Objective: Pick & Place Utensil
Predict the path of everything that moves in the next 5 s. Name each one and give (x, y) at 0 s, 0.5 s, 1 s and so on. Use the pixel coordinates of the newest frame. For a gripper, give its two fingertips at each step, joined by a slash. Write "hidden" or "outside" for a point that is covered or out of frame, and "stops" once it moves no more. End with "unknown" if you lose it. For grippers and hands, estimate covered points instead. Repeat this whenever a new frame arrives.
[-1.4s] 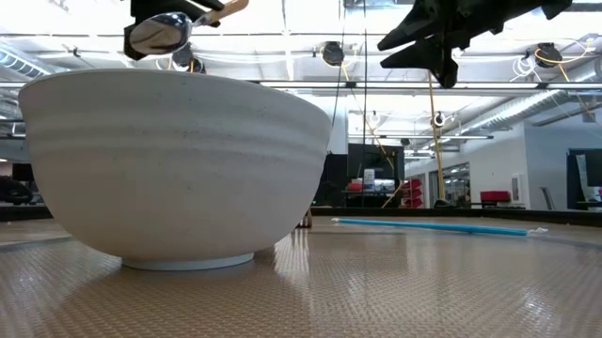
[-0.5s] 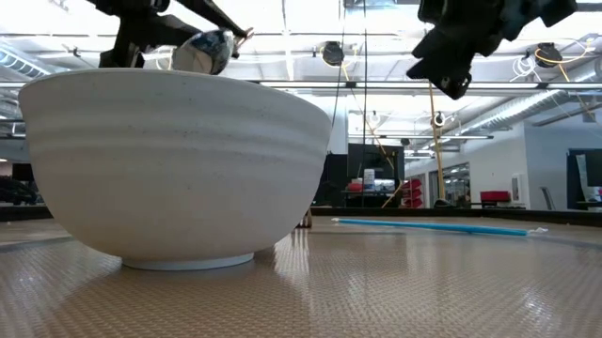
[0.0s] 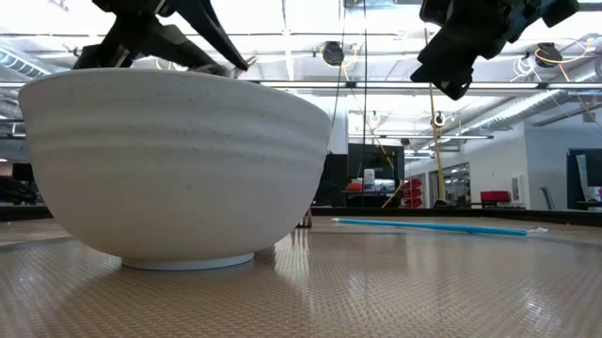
white bowl: (175, 166) (175, 166) (175, 166) (175, 166) (175, 166) (175, 166) (178, 157) (176, 149) (161, 163) (166, 158) (172, 153)
robot's left gripper: (238, 77)/(244, 70) (225, 108)/(233, 103) (213, 125)/(221, 120) (205, 135)/(217, 128) (202, 136)/(214, 130) (204, 134)/(212, 130) (227, 146)/(235, 142) (239, 135)/(246, 130) (238, 119)/(245, 115) (232, 134)/(239, 130) (221, 144)/(239, 136)
robot's right gripper: (414, 65)/(409, 83) (419, 73)/(414, 89) (419, 73)/(414, 89) (419, 73)/(414, 89) (419, 73)/(414, 89) (419, 73)/(414, 90) (420, 74)/(415, 91) (424, 84)/(421, 100) stops

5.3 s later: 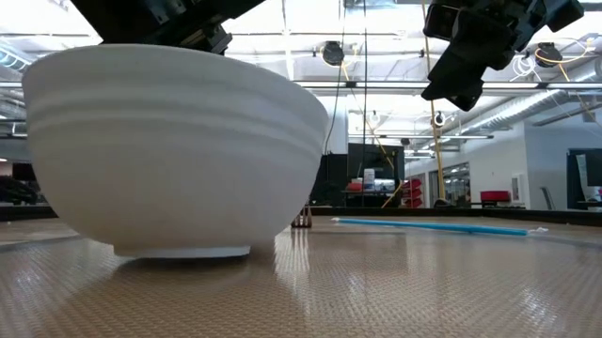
white bowl: (175, 149) (171, 155) (168, 161) stops
robot's left gripper: (226, 140)/(233, 136) (217, 136)/(233, 128) (196, 94)/(216, 84) (188, 2)/outside (145, 13)/(149, 8) (128, 41)/(127, 31) (126, 41)/(124, 31) (129, 41)/(128, 32) stops
robot's right gripper: (424, 84)/(420, 100) (424, 84)/(420, 100) (424, 84)/(420, 100) (414, 84)/(412, 100) (353, 45)/(356, 65) (308, 107)/(319, 120) (304, 179)/(317, 187) (303, 188)/(316, 194) (299, 199)/(320, 208) (292, 208)/(313, 217) (294, 214)/(316, 222)

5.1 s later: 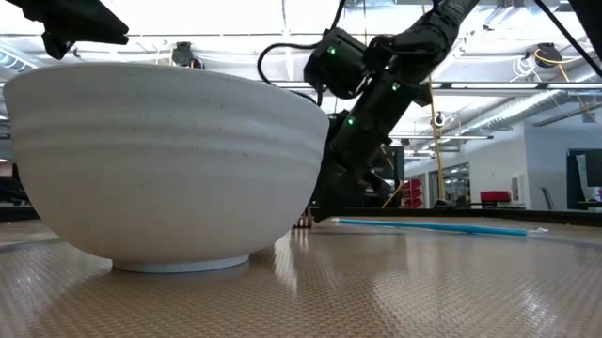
metal fork with red handle: (294, 220) (296, 220) (298, 220) (296, 220) (290, 220) (284, 220) (289, 219) (307, 219) (347, 221) (399, 222) (399, 222)
blue wrapped straw: (436, 226) (436, 226) (436, 226) (436, 226) (436, 226) (436, 226) (436, 226) (437, 226) (444, 226) (454, 226) (454, 226)
robot's right gripper: (294, 216)/(316, 224) (304, 228)/(326, 234) (319, 223)/(336, 228) (290, 194)/(306, 201) (289, 205)/(305, 210) (284, 227)/(301, 230) (311, 241)/(324, 242) (348, 255)/(355, 254) (392, 232)/(397, 229) (376, 204)/(382, 205) (372, 213)/(386, 218)

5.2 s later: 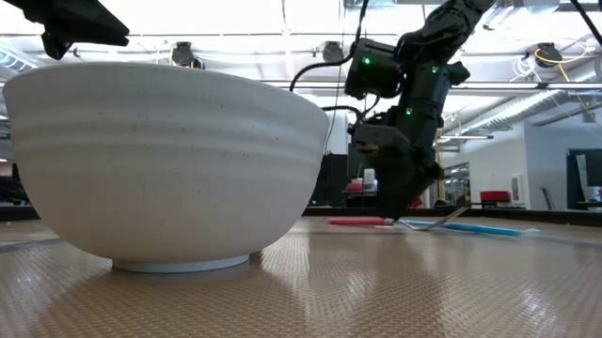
metal fork with red handle: (399, 222) (399, 222) (401, 221) (402, 221) (383, 185) (372, 140) (362, 103) (348, 54) (346, 28) (349, 22) (350, 21)
robot's left gripper: (131, 43)/(132, 34) (132, 42)/(133, 34) (133, 42)/(134, 33) (133, 41)/(134, 32) (133, 41)/(135, 32) (141, 11)/outside outside outside outside (293, 7)/outside (318, 5)/outside
robot's right gripper: (379, 220)/(390, 223) (395, 234)/(401, 233) (403, 235)/(405, 234) (396, 231)/(398, 231) (383, 199)/(385, 199) (369, 144)/(371, 146) (352, 109)/(354, 111) (336, 63)/(337, 66) (333, 32)/(334, 35) (331, 22)/(331, 26) (331, 22)/(331, 26)

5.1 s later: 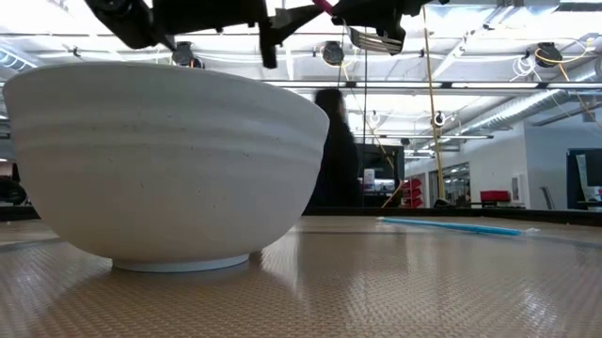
metal fork with red handle: (350, 21) (350, 21) (352, 17) (352, 16) (353, 15) (353, 15) (353, 14) (353, 11) (354, 9) (349, 12) (343, 15)
robot's left gripper: (324, 3)/outside (341, 6)/outside outside outside outside outside outside outside outside outside (335, 5)/outside
robot's right gripper: (330, 22)/(331, 26) (330, 21)/(331, 25) (330, 20)/(330, 24) (330, 20)/(331, 26) (330, 20)/(331, 26) (330, 20)/(331, 26) (330, 20)/(331, 26) (330, 20)/(331, 26) (329, 16)/(332, 32) (331, 15)/(336, 47) (343, 7)/(345, 53)

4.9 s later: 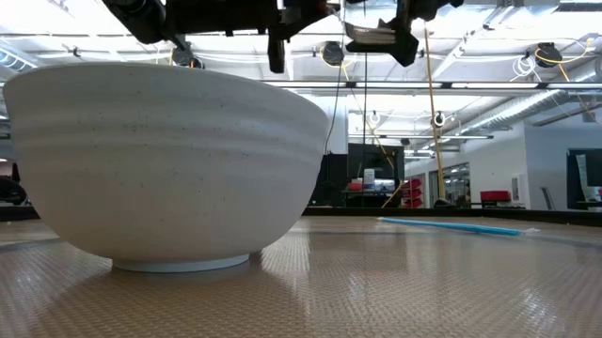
metal fork with red handle: (344, 15) (331, 17) (303, 2) hidden (202, 7) (205, 34) (208, 60) (204, 88) (196, 117) hidden hidden
robot's left gripper: (337, 1)/outside (327, 7)/outside outside outside outside (221, 20)/(221, 6) (243, 71)/(244, 57) (238, 117)/(241, 102) (221, 149)/(228, 129) (215, 148)/(228, 111) (193, 116)/(203, 88)
robot's right gripper: (343, 10)/(345, 55) (373, 42)/(374, 82) (397, 81)/(399, 108) (390, 100)/(398, 117) (382, 100)/(390, 115) (378, 95)/(383, 110) (379, 94)/(383, 110) (388, 100)/(390, 117) (388, 92)/(389, 109) stops

